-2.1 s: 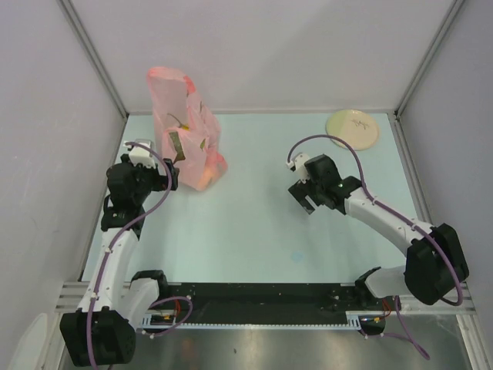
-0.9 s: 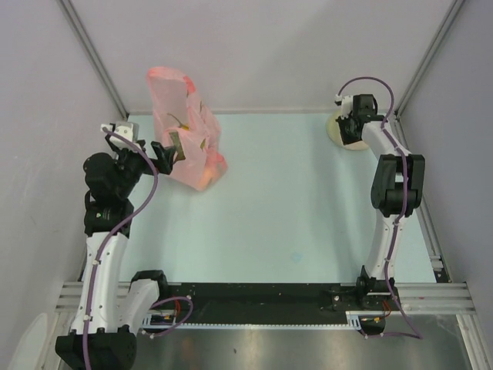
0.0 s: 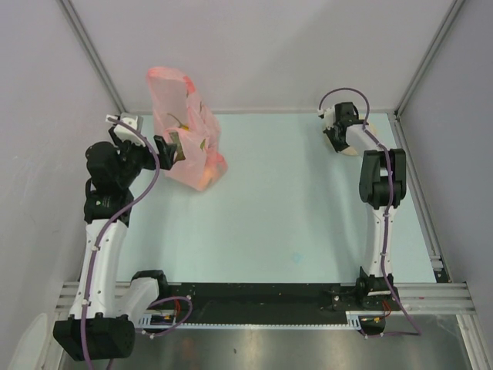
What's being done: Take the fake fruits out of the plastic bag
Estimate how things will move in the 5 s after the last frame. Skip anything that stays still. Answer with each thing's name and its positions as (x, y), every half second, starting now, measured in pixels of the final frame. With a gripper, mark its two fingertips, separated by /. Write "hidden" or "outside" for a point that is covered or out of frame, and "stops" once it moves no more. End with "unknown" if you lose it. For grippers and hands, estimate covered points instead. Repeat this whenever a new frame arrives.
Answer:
pink plastic bag: (186, 135) (186, 135) (186, 135) (186, 135) (186, 135) (186, 135) (186, 135) (188, 134) (195, 136) (212, 146) (217, 147)
cream plate with twig pattern: (351, 136) (321, 181) (292, 225) (277, 248) stops
robot's left gripper: (147, 138)/(175, 144) (144, 134)/(173, 140) (134, 149)/(166, 158) (123, 149)/(159, 158) (115, 124)/(151, 128) (112, 118)/(146, 116) (119, 115)/(152, 113) (125, 116)/(156, 113) (139, 99)/(170, 104) (162, 88)/(189, 103) (201, 89)/(223, 103)
robot's right gripper: (339, 150)/(339, 150) (306, 198)/(306, 198) (274, 249)/(274, 249) (265, 261)/(265, 261) (221, 166)/(233, 149) (173, 158)/(188, 140) (159, 149)/(177, 133) (178, 153)/(180, 151) (206, 162)/(206, 162) (220, 183)/(220, 183) (226, 181)/(226, 181)

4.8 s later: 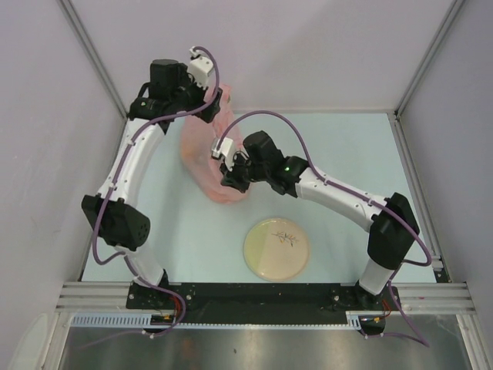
pink plastic bag: (213, 148) (226, 144) (257, 106) (285, 122) (278, 154) (277, 154) (278, 156) (277, 159) (272, 162) (270, 161) (267, 160)
green melon with stem: hidden hidden hidden (270, 116) hidden (276, 162) hidden hidden hidden hidden hidden
orange fruit: hidden (227, 183) (271, 137) (293, 145) (304, 170) hidden hidden hidden hidden hidden hidden
yellow mango: hidden (190, 150) (225, 131) hidden (253, 165) (249, 163) (245, 162) stops
robot's left gripper: (196, 93)/(219, 108) (219, 82)/(219, 82) (222, 39)/(222, 39) (241, 119)/(241, 119) (239, 169)/(239, 169) (242, 160)/(242, 160) (238, 157)/(238, 157) (228, 153)/(228, 153) (230, 160)/(230, 160) stops
robot's right gripper: (222, 183)/(222, 183) (254, 152)/(254, 152) (312, 68)/(312, 68) (333, 137)/(333, 137) (321, 168)/(336, 161) (279, 170)/(280, 169) (261, 165)/(261, 165) (248, 177)/(248, 176) (237, 152)/(245, 145) (238, 147)/(247, 141) (243, 138)/(243, 138)

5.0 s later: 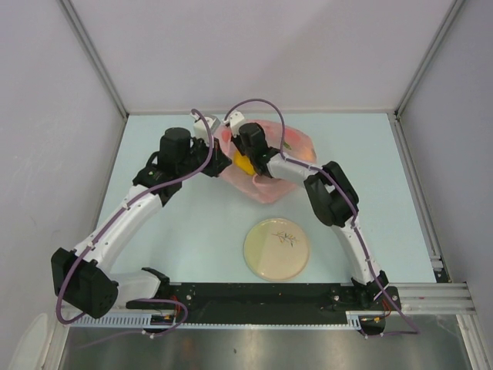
green melon with stem: hidden (260, 163) (271, 169) (272, 206) (262, 243) (265, 240) (257, 242) stops
robot's left gripper: (231, 161)/(231, 161) (233, 154)/(233, 154) (237, 146)/(238, 146) (236, 148)/(237, 148) (233, 152)/(234, 153) (229, 156)/(231, 158) (229, 157)/(232, 158) (231, 158)/(233, 159) (231, 157)/(233, 159) (231, 157)/(235, 158) (234, 154)/(236, 155)
robot's right gripper: (243, 138)/(243, 138) (248, 133)/(248, 133) (252, 142)/(252, 142) (247, 175)/(247, 175) (241, 227)/(241, 227) (238, 229)/(238, 229) (237, 227)/(237, 227) (232, 230)/(232, 230) (234, 217)/(235, 214) (236, 216)/(240, 204) (249, 202)/(254, 190)

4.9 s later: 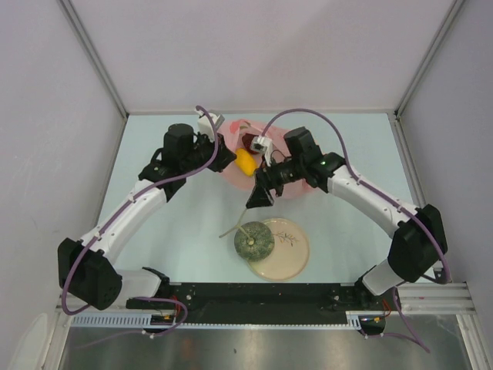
pink plastic bag: (270, 159) (273, 159) (275, 161) (276, 160) (279, 159) (278, 159) (274, 164) (280, 158) (290, 131) (294, 153) (297, 168)
orange fruit: hidden (292, 170) (294, 170) (296, 170) (298, 170) (293, 163) (281, 171) (286, 146) (305, 98) (306, 138) (306, 182)
yellow lemon with leaf: hidden hidden hidden hidden hidden hidden hidden (297, 184) hidden (292, 174) (291, 174)
yellow mango: (245, 162) (246, 162) (248, 162) (249, 162) (254, 161) (254, 160) (250, 161) (251, 159) hidden (264, 162) (270, 171)
dark red apple: (253, 143) (254, 143) (256, 143) (258, 144) hidden (261, 143) (262, 148) (264, 150) hidden (272, 152) (277, 156)
robot's left gripper: (234, 155)/(236, 155) (238, 153)/(238, 153) (239, 164)/(239, 164) (247, 163)/(247, 163) (249, 162)/(249, 162) (249, 164)/(249, 164) (250, 162)/(250, 162) (250, 164)/(250, 164) (256, 118)/(256, 118) (265, 150)/(265, 150) (270, 172)/(270, 172)
robot's right gripper: (247, 205)/(252, 193) (266, 174)/(273, 170) (294, 177)/(304, 171) (289, 170)/(300, 158) (297, 176)/(311, 162) (291, 165)/(300, 154) (281, 178)/(288, 167) (280, 160)/(286, 156) (308, 86)/(317, 83) (303, 150)/(312, 149) (305, 189)/(319, 182)

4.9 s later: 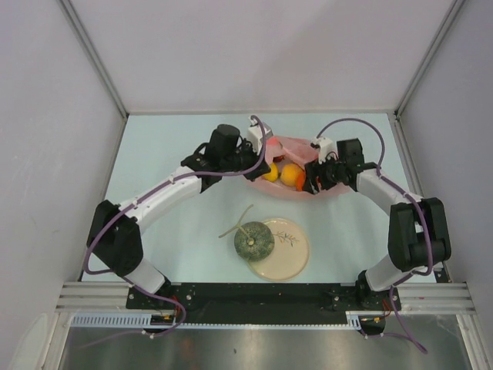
green melon with stem: (254, 240) (254, 240) (254, 240) (254, 240) (254, 240) (254, 240) (254, 244) (258, 256) (256, 253) (255, 238) (256, 231)
orange fruit: (306, 181) (307, 186) (306, 186) (305, 185) (299, 192) (287, 219) (278, 229) (271, 224) (278, 223) (282, 222) (284, 223)
robot's left gripper: (271, 170)/(271, 170) (272, 181)/(272, 181) (274, 174)/(274, 174) (274, 174)/(274, 174) (274, 174)/(274, 174) (271, 174)/(271, 174) (268, 174)/(268, 174) (268, 174)/(268, 174) (268, 175)/(268, 175) (271, 168)/(271, 168) (272, 166)/(272, 166)
robot's right gripper: (303, 187)/(317, 180) (300, 175)/(311, 166) (294, 185)/(302, 176) (303, 191)/(315, 179) (302, 179)/(310, 169) (286, 226)/(289, 214) (279, 228)/(282, 217) (274, 233)/(278, 216) (278, 226)/(284, 208) (290, 179)/(294, 173) (287, 170)/(299, 157)

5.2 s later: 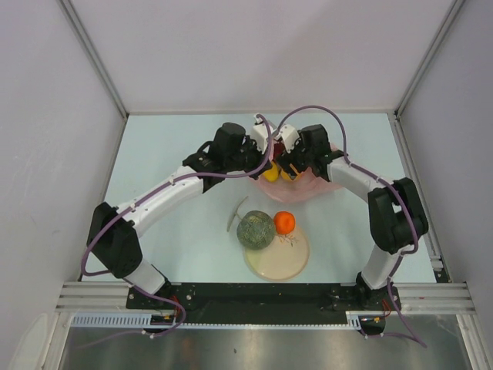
yellow lemon with leaf: (290, 170) (290, 169) (291, 169) (293, 167) (300, 198) (301, 235) (300, 239) (296, 238) (296, 238) (296, 235) (297, 233)
robot's left gripper: (272, 166)/(272, 166) (271, 166)/(271, 166) (271, 166)/(271, 166) (270, 168)/(270, 168) (267, 172)/(267, 172) (267, 173)/(267, 173) (268, 174)/(268, 174) (268, 174)/(268, 174) (268, 176)/(268, 176) (269, 176)/(269, 176) (271, 172)/(271, 172)
robot's right gripper: (285, 169)/(298, 153) (286, 177)/(300, 161) (287, 178)/(296, 166) (290, 175)/(299, 161) (298, 208)/(303, 190) (304, 246)/(303, 226) (303, 249)/(301, 230) (296, 247)/(295, 228) (296, 246)/(294, 228) (296, 247)/(296, 222) (306, 193)/(317, 178)

